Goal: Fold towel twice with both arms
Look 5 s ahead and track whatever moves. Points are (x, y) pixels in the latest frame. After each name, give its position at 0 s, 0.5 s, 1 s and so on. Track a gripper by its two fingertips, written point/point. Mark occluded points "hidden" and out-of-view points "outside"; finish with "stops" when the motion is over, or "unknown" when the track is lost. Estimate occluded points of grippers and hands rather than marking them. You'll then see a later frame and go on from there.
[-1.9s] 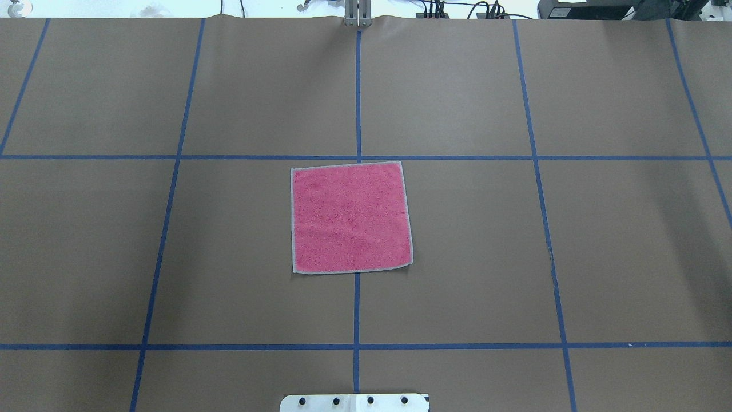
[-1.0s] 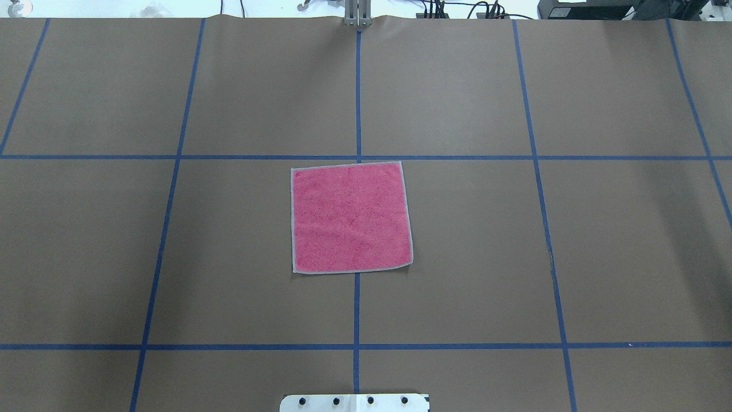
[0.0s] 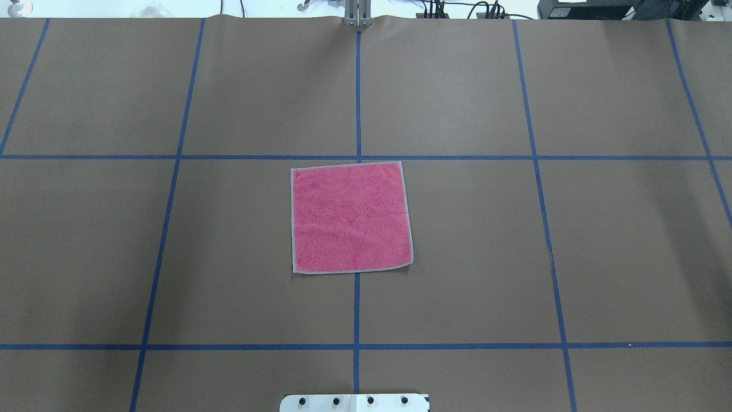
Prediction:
robot's left gripper: outside outside outside (88, 206)/(133, 186) (175, 229)/(218, 207) (195, 234)/(237, 213) (199, 235)/(241, 214) (199, 235)/(241, 215) (200, 235)/(242, 214) (201, 235)/(243, 214) (218, 239)/(259, 218)
robot's right gripper: outside outside outside (692, 166)/(731, 169) (562, 193)/(600, 207) (467, 219)/(502, 241) (404, 238)/(438, 264) (394, 245)/(422, 268) (394, 247)/(420, 267) (398, 250)/(417, 266) (407, 258)/(408, 258)

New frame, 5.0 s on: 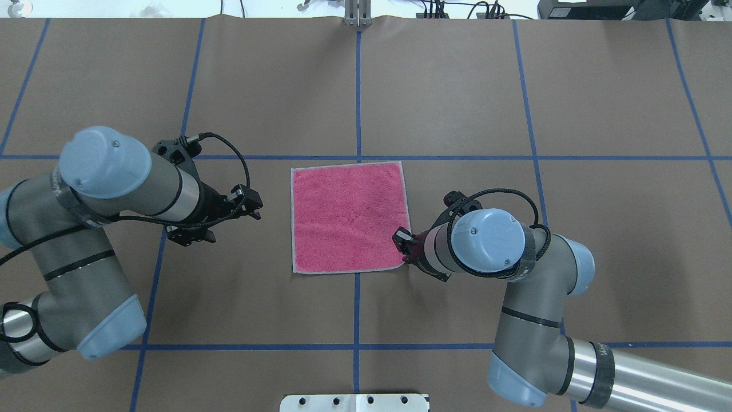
pink and grey towel: (351, 217) (351, 217) (351, 217) (351, 217) (352, 218) (352, 219) (352, 220) (357, 227) (363, 236) (366, 240) (368, 231)
robot's left gripper: (215, 238)/(256, 217) (262, 261)/(299, 237) (290, 269)/(313, 253) (292, 272)/(312, 259) (298, 269)/(305, 264) (302, 267)/(302, 267) (304, 267)/(304, 267) (307, 272)/(307, 272) (309, 278)/(309, 278) (311, 280)/(311, 280) (310, 262)/(310, 262)
robot's right gripper: (407, 258)/(408, 259) (408, 258)/(408, 258) (408, 258)/(408, 258) (408, 258)/(408, 258) (409, 258)/(409, 258) (410, 257)/(410, 258) (412, 258)/(412, 258) (412, 270)/(413, 270) (421, 281)/(421, 281) (421, 289)/(421, 290) (425, 269)/(425, 269)

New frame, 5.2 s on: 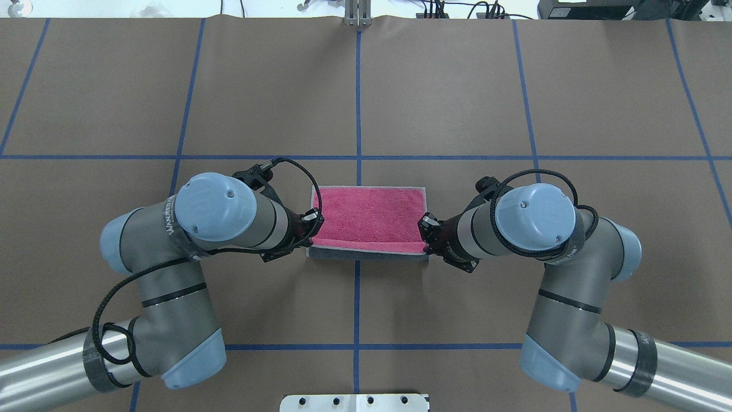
pink and grey towel: (368, 223) (370, 218) (369, 214) (368, 211) stops
robot's left gripper: (310, 242)/(310, 242) (315, 210)/(315, 210) (311, 201)/(311, 201) (310, 194)/(310, 194) (312, 192)/(312, 192) (310, 190)/(311, 190) (296, 195)/(319, 176) (290, 197)/(322, 170) stops
robot's right gripper: (428, 249)/(428, 250) (430, 222)/(430, 222) (422, 202)/(422, 202) (425, 196)/(426, 196) (421, 193)/(421, 193) (419, 185)/(421, 187) (413, 171)/(433, 193) (414, 182)/(442, 213) (416, 218)/(436, 240) stops

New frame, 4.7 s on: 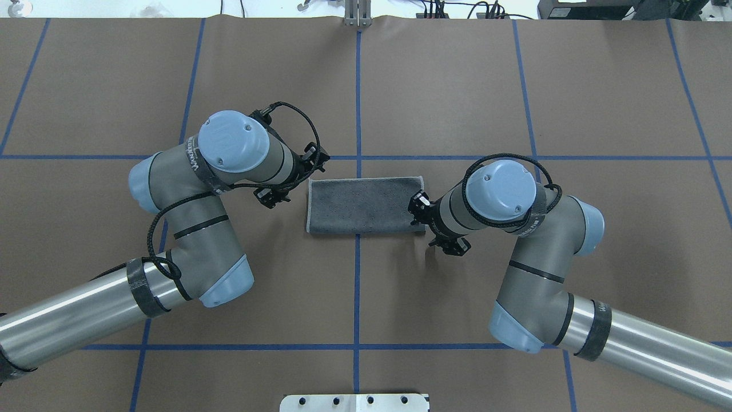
pink and grey towel: (367, 206) (367, 206) (366, 206) (367, 210) (368, 222) (368, 243) (366, 265) (364, 276) (363, 282) (363, 288) (363, 290)
robot's left gripper: (289, 197)/(320, 170) (288, 198)/(320, 170) (289, 196)/(321, 169) (291, 195)/(323, 167) (287, 196)/(320, 167) (285, 198)/(318, 169) (287, 199)/(319, 170) (287, 200)/(320, 171) (286, 202)/(319, 173) (285, 207)/(318, 178) (279, 233)/(314, 207)
robot's right gripper: (416, 223)/(432, 242) (417, 224)/(431, 239) (423, 230)/(423, 230) (421, 230)/(422, 231) (413, 258)/(413, 258) (398, 294)/(398, 294) (383, 315)/(383, 315) (374, 327)/(374, 327) (366, 338)/(367, 338) (361, 331)/(373, 344) (378, 249)/(409, 283)

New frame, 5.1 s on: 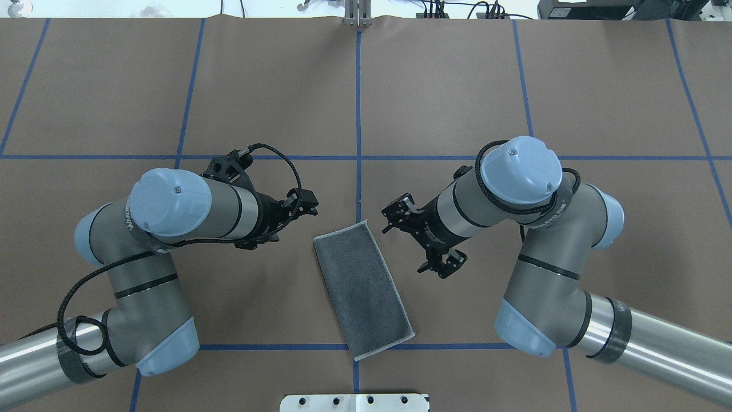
pink and grey towel: (363, 290) (363, 290) (363, 290) (363, 290) (363, 290) (363, 290) (363, 290) (360, 279) (358, 253) (358, 241) (358, 239)
robot's left gripper: (279, 236)/(314, 212) (293, 252)/(329, 236) (303, 253)/(332, 241) (305, 252)/(329, 244) (308, 249)/(326, 243) (314, 244)/(329, 238) (321, 239)/(322, 238) (325, 226)/(326, 226) (344, 195)/(344, 195) (342, 173)/(357, 166) (328, 178)/(364, 162)
robot's right gripper: (386, 234)/(418, 269) (416, 198)/(449, 230) (422, 195)/(455, 226) (425, 196)/(458, 228) (428, 199)/(461, 230) (429, 199)/(461, 230) (431, 200)/(463, 231) stops

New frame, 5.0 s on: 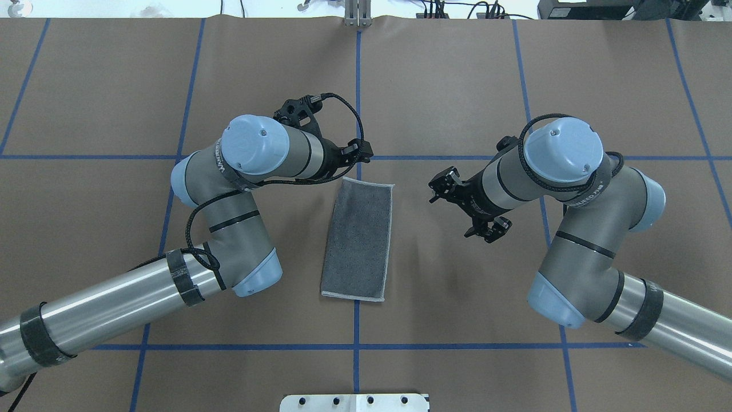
robot's left gripper: (329, 177)/(364, 161) (305, 200)/(337, 184) (299, 235)/(317, 225) (308, 263)/(324, 253) (313, 289)/(330, 280) (317, 295)/(332, 287) (317, 296)/(333, 288) (321, 294)/(330, 290) (327, 294)/(333, 290) (332, 290)/(333, 289) (342, 283)/(343, 282)
robot's right gripper: (434, 202)/(466, 233) (434, 202)/(466, 233) (431, 200)/(463, 232) (438, 191)/(470, 222) (450, 184)/(482, 214) stops

